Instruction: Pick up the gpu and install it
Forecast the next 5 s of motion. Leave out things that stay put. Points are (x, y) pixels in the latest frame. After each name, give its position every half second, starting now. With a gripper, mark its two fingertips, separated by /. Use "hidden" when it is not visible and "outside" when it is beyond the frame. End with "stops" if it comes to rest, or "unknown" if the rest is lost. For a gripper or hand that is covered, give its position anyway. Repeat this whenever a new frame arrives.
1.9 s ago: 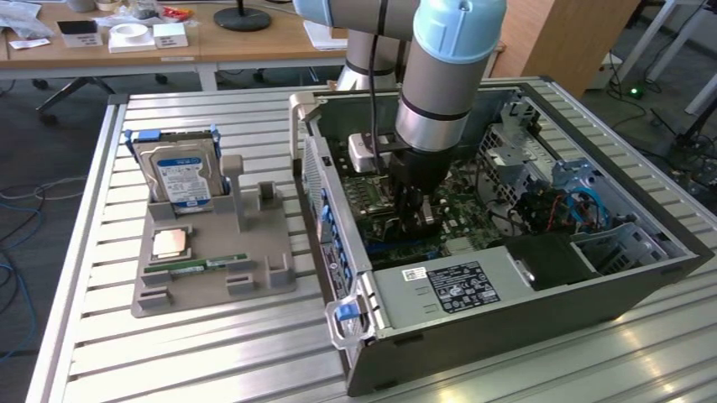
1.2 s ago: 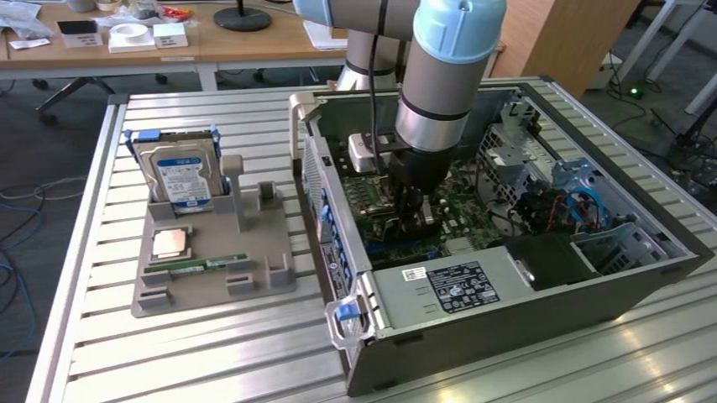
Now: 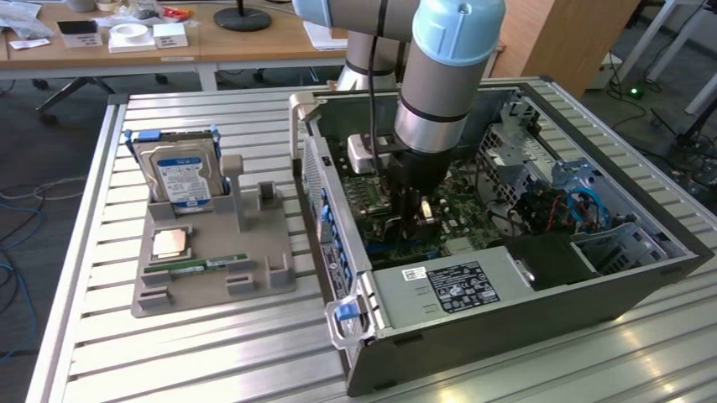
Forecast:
gripper: (394, 217)/(401, 236) (393, 212)/(403, 240) (394, 210)/(404, 238) (395, 204)/(406, 232) (397, 196)/(409, 224) (400, 187)/(411, 216) (402, 179)/(414, 207) (404, 172)/(416, 201) stops

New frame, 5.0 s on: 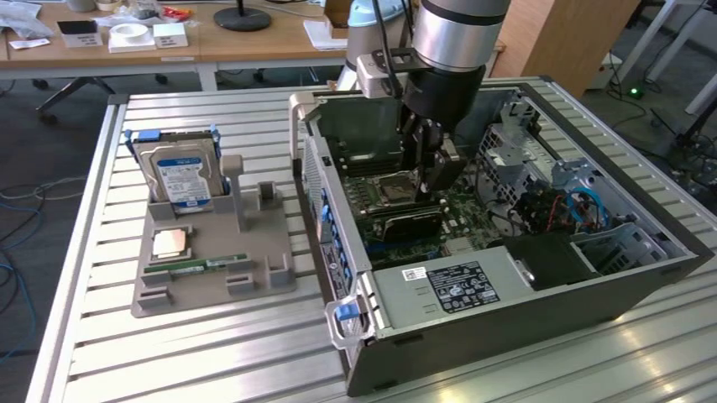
gripper: (405, 167)/(418, 196) (406, 168)/(418, 195) (408, 175)/(414, 190) (410, 181)/(412, 185) (411, 183)/(411, 183) (411, 183)/(411, 183) (410, 181)/(410, 181) (408, 180)/(408, 180) (406, 183)/(406, 184) (405, 188)/(405, 188) (404, 192)/(404, 192)

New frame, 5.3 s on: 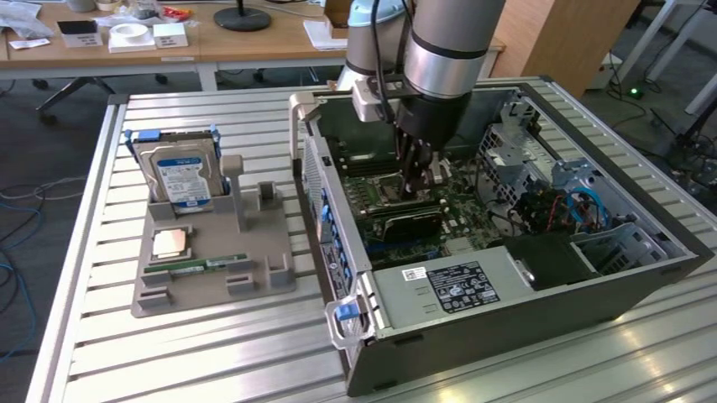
gripper: (404, 193)/(405, 193) (405, 195)/(405, 195) (404, 199)/(404, 199) (403, 201)/(403, 202) (402, 204)/(402, 204) stops

